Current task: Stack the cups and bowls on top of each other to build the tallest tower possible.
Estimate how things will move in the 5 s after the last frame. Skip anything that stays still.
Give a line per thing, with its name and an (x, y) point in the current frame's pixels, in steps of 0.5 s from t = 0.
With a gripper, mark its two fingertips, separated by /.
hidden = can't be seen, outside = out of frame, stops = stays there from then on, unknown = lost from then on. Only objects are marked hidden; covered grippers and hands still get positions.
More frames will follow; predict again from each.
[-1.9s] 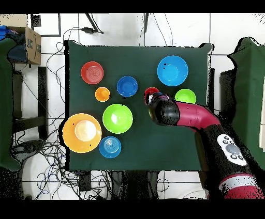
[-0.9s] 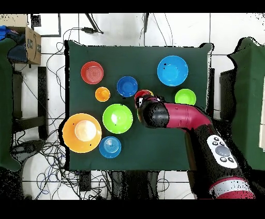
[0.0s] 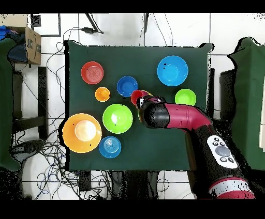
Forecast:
red cup: (140, 99) (140, 102) (139, 104) (142, 105) (150, 104) (156, 100) (154, 97) (150, 93) (147, 90) (144, 93) (140, 98)
purple cup: (142, 99) (143, 101) (142, 102) (144, 102) (149, 102) (153, 99) (151, 97) (147, 94) (145, 92) (144, 92) hidden
gripper: (144, 97)/(152, 97) (146, 99)/(154, 98) (143, 101)/(151, 100) (145, 101)/(153, 100) (154, 99)/(162, 99) (158, 97)/(166, 97) (154, 91)/(162, 91) (151, 88)/(159, 89) (147, 90)/(155, 90) (144, 91)/(152, 91) (142, 95)/(149, 96)

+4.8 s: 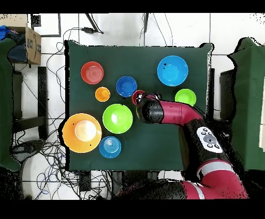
red cup: (140, 98) (141, 98) (142, 98) (140, 97) (140, 97) (140, 97) (141, 97) (148, 98) (154, 99) stops
gripper: (143, 93)/(151, 93) (141, 97)/(149, 97) (141, 97)/(149, 97) (143, 97)/(148, 97) (146, 96)/(146, 96) (146, 96)/(146, 96) (147, 96)/(147, 96) (153, 97)/(153, 97) (161, 99)/(161, 99) stops

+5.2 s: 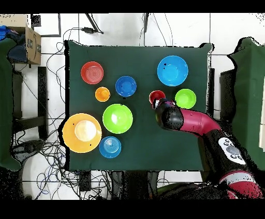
gripper: (158, 99)/(166, 99) (158, 99)/(166, 100) (163, 96)/(171, 97) (166, 95)/(175, 97) (160, 95)/(169, 96) (141, 93)/(151, 94) (122, 88)/(131, 88) (116, 73)/(125, 75) (115, 71)/(123, 74) (113, 75)/(121, 78) (109, 89)/(117, 92)

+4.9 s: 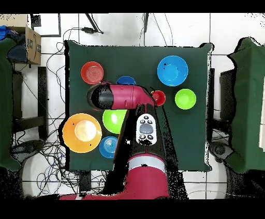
orange cup: hidden (103, 94) (103, 94) (104, 96) (108, 95) (109, 94) (107, 93) (105, 89) (104, 88) (105, 87) (115, 84)
gripper: (111, 86)/(119, 89) (106, 94)/(114, 96) (103, 94)/(111, 97) (110, 98)/(117, 100) (114, 98)/(121, 100) (113, 94)/(121, 97) (109, 91)/(116, 94) (111, 89)/(111, 89) (111, 88)/(111, 88) (112, 89)/(112, 89) (124, 84)/(124, 84)

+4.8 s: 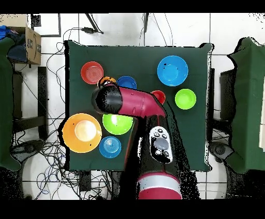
orange cup: (107, 85) (127, 83) (145, 87) (150, 94) (147, 98) (148, 98) (149, 98) (150, 99) (152, 99) stops
gripper: (117, 86)/(117, 86) (137, 84)/(137, 84) (155, 90)/(155, 90) (158, 97)/(158, 97) (155, 100)/(155, 100) (155, 99)/(155, 99) (156, 99)/(156, 99) (156, 101)/(156, 101) (159, 101)/(159, 101) stops

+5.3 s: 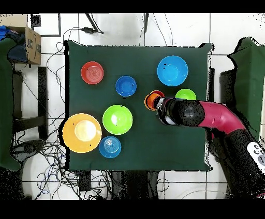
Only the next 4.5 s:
orange cup: (153, 102) (154, 100) (156, 96) (158, 93) (158, 95) (161, 97) (160, 98) (159, 98) stops
gripper: (159, 103)/(159, 103) (160, 102)/(160, 102) (163, 97)/(163, 97) (163, 93)/(163, 93) (164, 95)/(164, 95) (167, 98)/(167, 98) (166, 98)/(166, 98) (165, 99)/(165, 99) stops

